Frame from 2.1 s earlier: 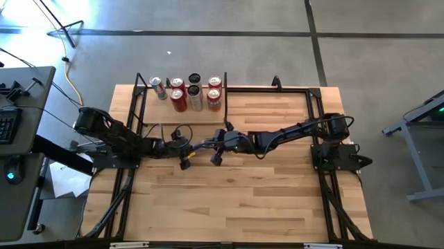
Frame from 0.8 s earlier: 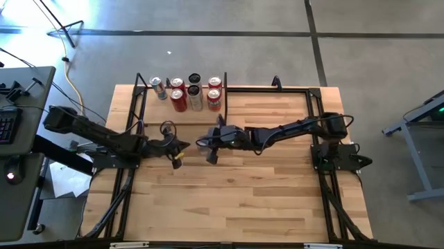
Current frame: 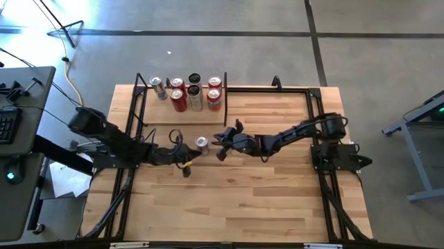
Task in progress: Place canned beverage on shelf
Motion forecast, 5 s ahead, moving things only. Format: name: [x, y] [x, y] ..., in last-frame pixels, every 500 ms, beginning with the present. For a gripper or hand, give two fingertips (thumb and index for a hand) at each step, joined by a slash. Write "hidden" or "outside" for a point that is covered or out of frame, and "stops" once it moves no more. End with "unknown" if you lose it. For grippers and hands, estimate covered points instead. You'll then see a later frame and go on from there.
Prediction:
slim silver and blue can: [203, 145] [200, 140] [200, 140] [200, 140] [200, 140] [200, 140] [199, 140] [188, 132] [164, 111] stops
robot's left gripper: [202, 153]/[202, 153] [195, 145]/[195, 145] [191, 142]/[192, 145] [190, 132]/[195, 144] [192, 129]/[196, 140] [198, 129]/[203, 141] [201, 130]/[205, 139] [193, 124]/[194, 134] [164, 99]/[169, 109] [161, 96]/[168, 103] [159, 99]/[167, 105]
robot's right gripper: [215, 135]/[215, 135] [208, 142]/[208, 142] [207, 144]/[207, 144] stops

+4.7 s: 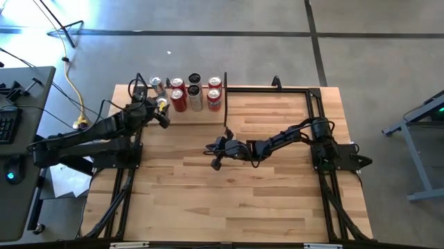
robot's left gripper: [160, 97]/[168, 103] [159, 100]/[167, 106] [157, 96]/[167, 103] [155, 90]/[166, 97] [170, 112]/[173, 115] [167, 108]/[167, 108] [160, 108]/[160, 108] [162, 105]/[162, 105] [153, 89]/[153, 89] stops

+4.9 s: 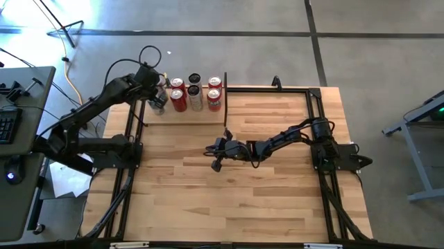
robot's left gripper: [153, 90]/[153, 90] [158, 91]/[158, 91] [152, 92]/[152, 92] [158, 93]/[158, 93] [156, 92]/[156, 92] [164, 96]/[164, 96] [162, 90]/[162, 90] [163, 95]/[163, 95] [162, 92]/[162, 92] [184, 113]/[184, 113] [183, 133]/[183, 133]
robot's right gripper: [206, 148]/[206, 148] [206, 148]/[206, 148] [206, 148]/[206, 148] [206, 148]/[206, 148] [206, 149]/[206, 149] [206, 149]/[206, 149] [206, 149]/[206, 149] [206, 149]/[206, 149] [206, 149]/[206, 149] [211, 152]/[211, 152] [238, 146]/[238, 146]

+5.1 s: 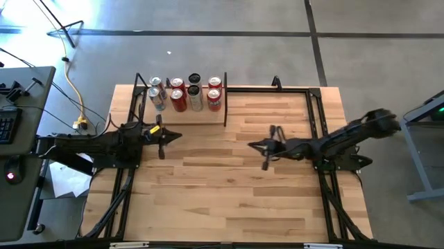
human hand: outside outside outside outside outside outside outside outside [0, 203]/[5, 192] [0, 171]/[11, 161] [1, 168]/[12, 161]
robot's left gripper: [182, 135]/[182, 135] [176, 136]/[176, 136] [175, 136]/[175, 136] [174, 129]/[174, 129] [175, 131]/[175, 131] stops
robot's right gripper: [245, 145]/[245, 145] [268, 139]/[268, 139] [274, 132]/[274, 132] [277, 128]/[277, 128] [277, 128]/[277, 128] [282, 121]/[282, 121] stops

